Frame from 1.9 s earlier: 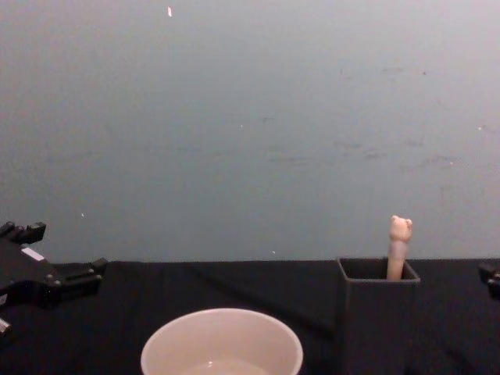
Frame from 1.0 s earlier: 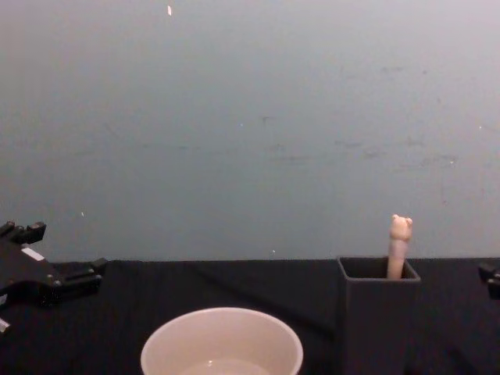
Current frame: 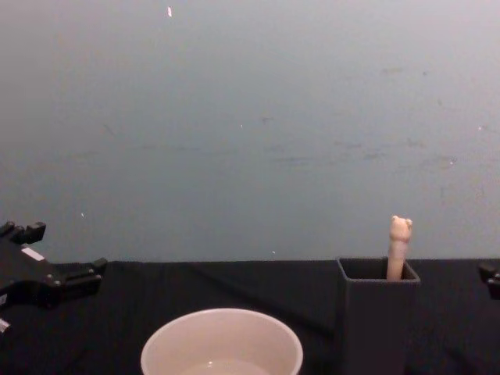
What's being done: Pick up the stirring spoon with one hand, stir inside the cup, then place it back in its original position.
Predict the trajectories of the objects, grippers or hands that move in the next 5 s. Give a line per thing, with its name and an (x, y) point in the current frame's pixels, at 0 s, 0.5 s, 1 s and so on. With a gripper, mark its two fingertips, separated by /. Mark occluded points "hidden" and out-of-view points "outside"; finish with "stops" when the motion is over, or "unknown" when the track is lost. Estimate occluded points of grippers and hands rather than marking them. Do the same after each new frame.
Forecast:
metal spoon with bear-shaped handle: (391, 291) (391, 291) (391, 291) (391, 291) (391, 291) (392, 291) (393, 291) (392, 288) (391, 248) (353, 219) (307, 194)
robot's right gripper: (488, 271)/outside (485, 271)/outside (456, 245)/outside (398, 247)/(448, 229) (367, 244)/(417, 229) (370, 243)/(417, 229) (382, 239)/(406, 232) (386, 237)/(397, 233) (384, 194)/(395, 191) (394, 87)/(406, 86) (317, 99)/(329, 97)

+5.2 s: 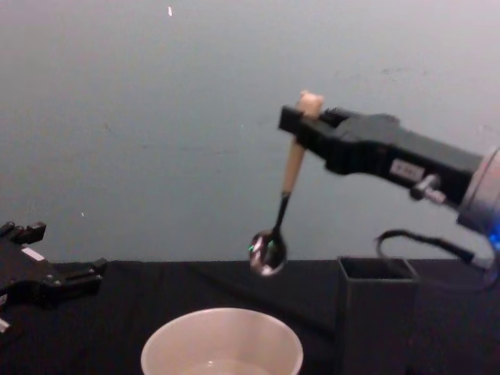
metal spoon with bear-shaped handle: (288, 184) (253, 243) (237, 287) (230, 308) (234, 325) (240, 331) (249, 330) (258, 330) (247, 323) (240, 304) (232, 308)
robot's right gripper: (288, 118)/(300, 114) (245, 189)/(256, 182) (224, 232)/(235, 224) (229, 242)/(240, 233) (246, 258)/(257, 248) (200, 264)/(212, 254) (231, 247)/(243, 239) (255, 262)/(266, 253) (212, 274)/(224, 264) (222, 240)/(234, 233) (253, 239)/(264, 231)

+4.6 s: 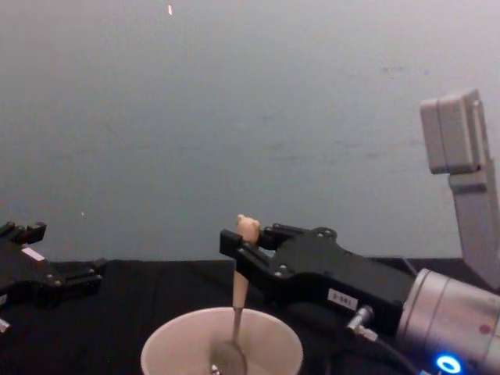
metal spoon with bear-shaped handle: (238, 300) (230, 310) (222, 319) (225, 320) (245, 309) (265, 297) (251, 314) (217, 316) (238, 303) (248, 274) (300, 195)
robot's right gripper: (230, 240)/(241, 232) (257, 242)/(268, 234) (230, 270)/(242, 260) (209, 248)/(221, 240) (236, 236)/(248, 229) (256, 238)/(267, 230) (243, 274)/(254, 264) (207, 254)/(219, 245) (231, 240)/(243, 233) (234, 223)/(246, 215) (285, 112)/(296, 106)

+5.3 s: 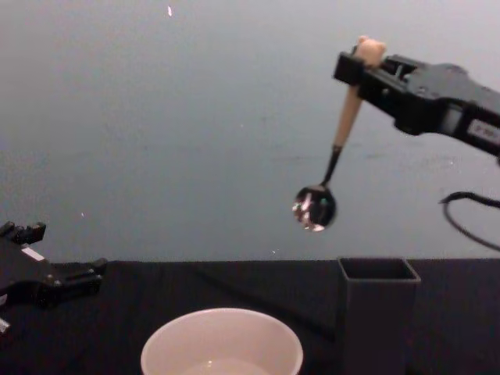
metal spoon with bear-shaped handle: (341, 134) (388, 157) (398, 189) (396, 229) (391, 257) (385, 278) (387, 288) (388, 292) stops
robot's right gripper: (346, 65)/(357, 60) (391, 90)/(401, 84) (398, 123)/(408, 116) (389, 167)/(399, 161) (384, 202)/(395, 198) (380, 222)/(391, 219) (380, 235)/(391, 231) (381, 235)/(392, 231) (368, 237)/(399, 225) (360, 240)/(409, 221) (426, 151)/(486, 144)

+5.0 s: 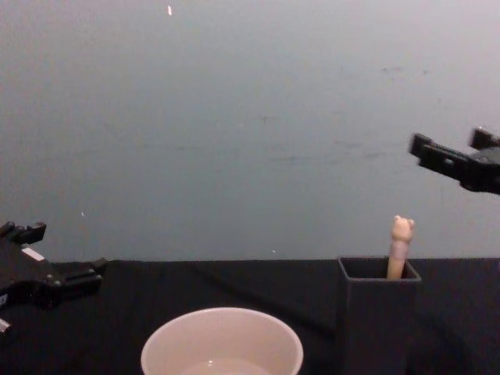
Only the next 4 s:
robot's right gripper: (418, 145)/(476, 138) (428, 260)/(488, 245) (424, 276)/(483, 259) stops

